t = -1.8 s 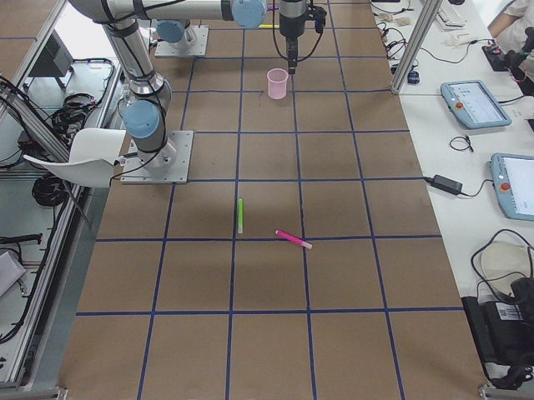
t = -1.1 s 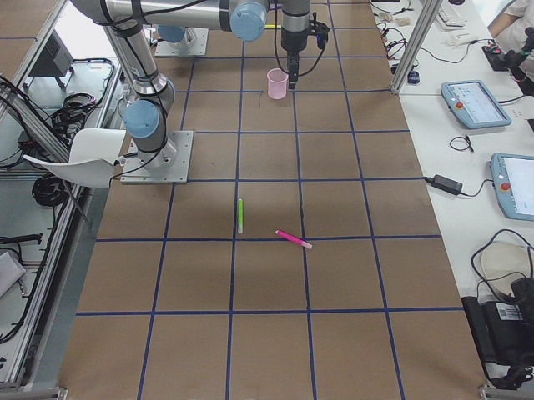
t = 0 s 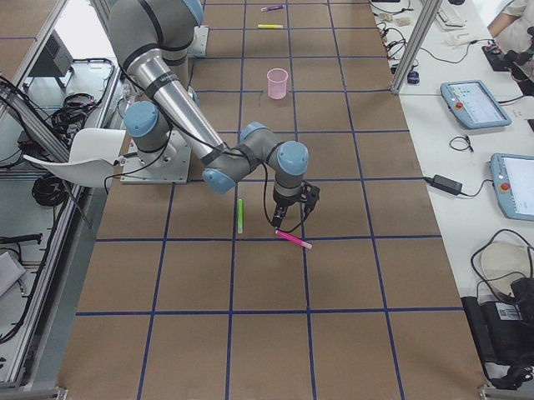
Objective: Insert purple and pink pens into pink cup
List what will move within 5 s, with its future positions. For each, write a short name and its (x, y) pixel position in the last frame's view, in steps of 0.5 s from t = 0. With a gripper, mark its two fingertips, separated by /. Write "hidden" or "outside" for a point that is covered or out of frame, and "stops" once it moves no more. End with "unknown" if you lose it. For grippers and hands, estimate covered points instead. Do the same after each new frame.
pink pen: (294, 239) (294, 239) (294, 239) (294, 239) (295, 235) (298, 207) (304, 145) (307, 113) hidden hidden hidden
robot's left gripper: outside outside outside outside outside/(281, 1) outside/(280, 6) (274, 1)/(279, 7) (274, 3)/(278, 8) (274, 6)/(277, 8) (276, 3)/(278, 5) outside
robot's right gripper: (285, 202)/(277, 223) (288, 220)/(279, 241) (286, 224)/(279, 242) (285, 228)/(280, 241) (282, 233)/(280, 237) (288, 208)/(287, 213) (298, 141)/(296, 144) (293, 71)/(289, 74) (281, 41)/(278, 43) (278, 40)/(275, 42) (274, 47)/(271, 48)

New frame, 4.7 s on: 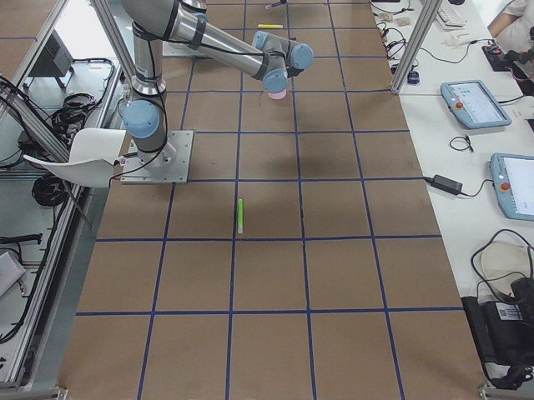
purple pen: (275, 4) hidden hidden hidden hidden hidden hidden hidden hidden (286, 77) (281, 82)
robot's left gripper: outside/(280, 1) outside outside outside outside (309, 9)/(311, 10) (304, 31)/(306, 32) (298, 47)/(300, 49) (295, 57)/(297, 59) (293, 65)/(294, 67) (289, 68)/(293, 73)
robot's right gripper: (277, 43)/(273, 45) (272, 50)/(268, 51) (286, 50)/(275, 56) (314, 53)/(297, 68) (304, 61)/(295, 77) (297, 49)/(293, 67) (296, 56)/(296, 73) stops

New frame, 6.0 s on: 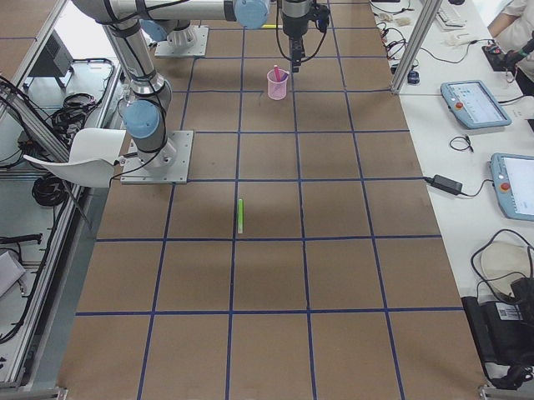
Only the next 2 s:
robot's left gripper: (298, 41)/(302, 55) (298, 25)/(300, 37) (290, 8)/(290, 19) outside outside

